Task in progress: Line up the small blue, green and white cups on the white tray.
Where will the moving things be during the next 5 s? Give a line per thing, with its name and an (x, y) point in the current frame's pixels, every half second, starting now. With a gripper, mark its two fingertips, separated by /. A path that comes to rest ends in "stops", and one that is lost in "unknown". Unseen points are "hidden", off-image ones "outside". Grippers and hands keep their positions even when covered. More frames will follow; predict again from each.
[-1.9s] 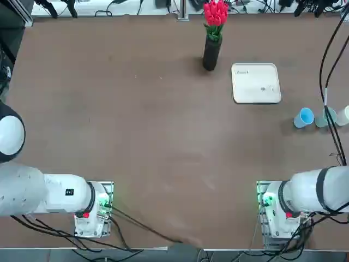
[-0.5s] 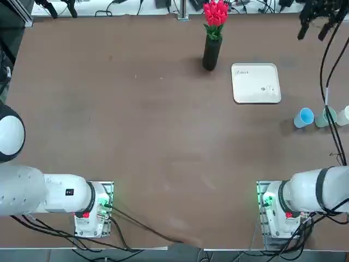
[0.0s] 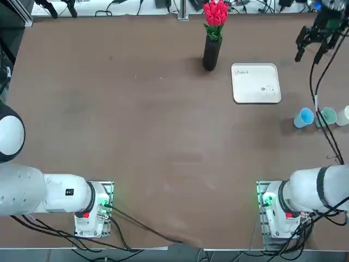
small blue cup: (304, 118) (304, 118) (304, 118) (304, 118) (304, 118) (304, 118) (303, 108) (303, 98) (302, 87) (282, 81) (261, 74)
right gripper: (297, 61)/(316, 63) (293, 88)/(310, 88) (297, 102)/(314, 103) (296, 108)/(310, 108) (294, 113)/(307, 113) (292, 119)/(303, 117) (293, 108)/(302, 107) (294, 98)/(302, 96) (294, 87)/(301, 86) (274, 81)/(280, 79) (254, 74)/(258, 73)

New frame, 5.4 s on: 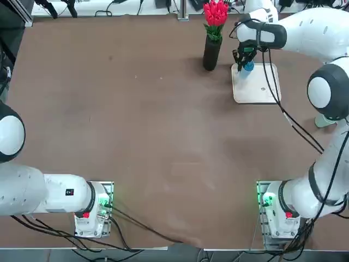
small blue cup: (246, 69) (244, 75) (242, 78) stops
right gripper: (239, 70)/(242, 68) (237, 75)/(240, 72) (235, 78)/(240, 75) (234, 74)/(243, 73) (235, 65)/(249, 65) (258, 48)/(275, 51) (296, 50)/(313, 58) (320, 59)/(334, 73) (328, 74)/(339, 90) (326, 90)/(332, 106) (326, 99)/(332, 115)

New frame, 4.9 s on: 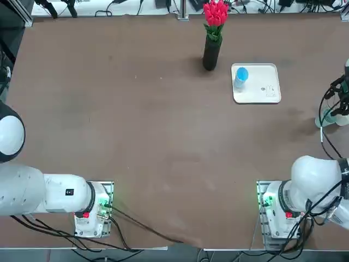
small green cup: (326, 117) (326, 117) (326, 119) (324, 110) (319, 87) (288, 68) (266, 71) (260, 76) (257, 79) stops
right gripper: (326, 98)/(332, 115) (324, 103)/(329, 117) (323, 109)/(326, 116) (321, 100)/(323, 104) (316, 77)/(319, 81) (285, 58)/(287, 61) (263, 63)/(266, 67) (258, 67)/(260, 71) (255, 70)/(256, 74) (254, 70)/(256, 76) (255, 64)/(257, 76)

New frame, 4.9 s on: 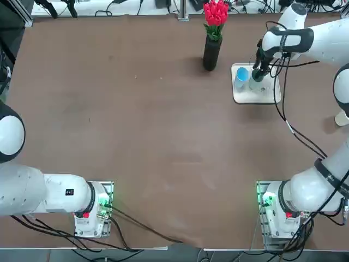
right gripper: (254, 68)/(256, 77) (256, 54)/(260, 70) (274, 41)/(278, 57) (310, 51)/(316, 67) (332, 69)/(338, 85) (342, 90)/(348, 104) (345, 98)/(348, 111) (345, 103)/(348, 115) (343, 106)/(347, 114) (342, 109)/(345, 113) (341, 108)/(344, 112)

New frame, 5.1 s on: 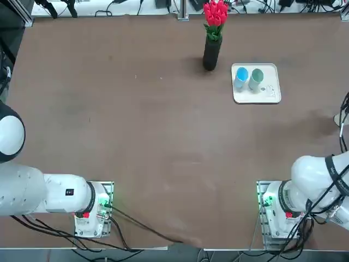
small white cup: (345, 116) (343, 93) (318, 74) (292, 67) (281, 70) (276, 75) (273, 79) stops
right gripper: (341, 108)/(344, 111) (340, 81)/(344, 85) (315, 64)/(318, 68) (288, 57)/(291, 61) (278, 60)/(280, 64) (273, 65)/(275, 69) (270, 68)/(272, 73) (270, 70)/(272, 74) (272, 63)/(276, 70) (277, 49)/(283, 60) (282, 35)/(290, 51)

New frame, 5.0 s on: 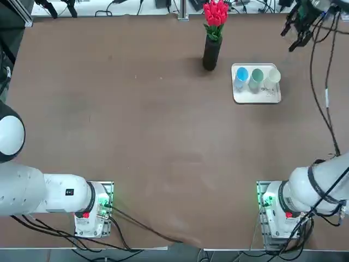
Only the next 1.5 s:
right gripper: (282, 35)/(290, 51) (287, 28)/(299, 37) (291, 21)/(307, 24) (293, 17)/(311, 17)

